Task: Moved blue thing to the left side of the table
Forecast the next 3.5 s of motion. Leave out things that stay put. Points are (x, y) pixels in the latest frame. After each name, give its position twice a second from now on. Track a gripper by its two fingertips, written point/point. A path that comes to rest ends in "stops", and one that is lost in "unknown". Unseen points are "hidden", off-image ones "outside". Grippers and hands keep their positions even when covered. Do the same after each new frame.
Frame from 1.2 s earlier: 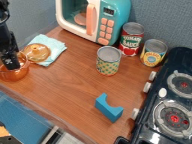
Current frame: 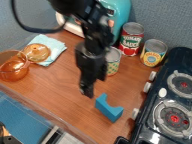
blue arch block: (109, 108) (109, 108) (109, 106) (93, 80) (76, 55) (71, 46) (73, 48) (75, 50)
black robot gripper: (90, 97)/(103, 81) (100, 115)/(116, 101) (103, 114)/(108, 107) (88, 89)/(92, 82) (74, 64)/(76, 57) (70, 55)/(70, 48) (74, 56)/(72, 50) (78, 57)/(74, 52)

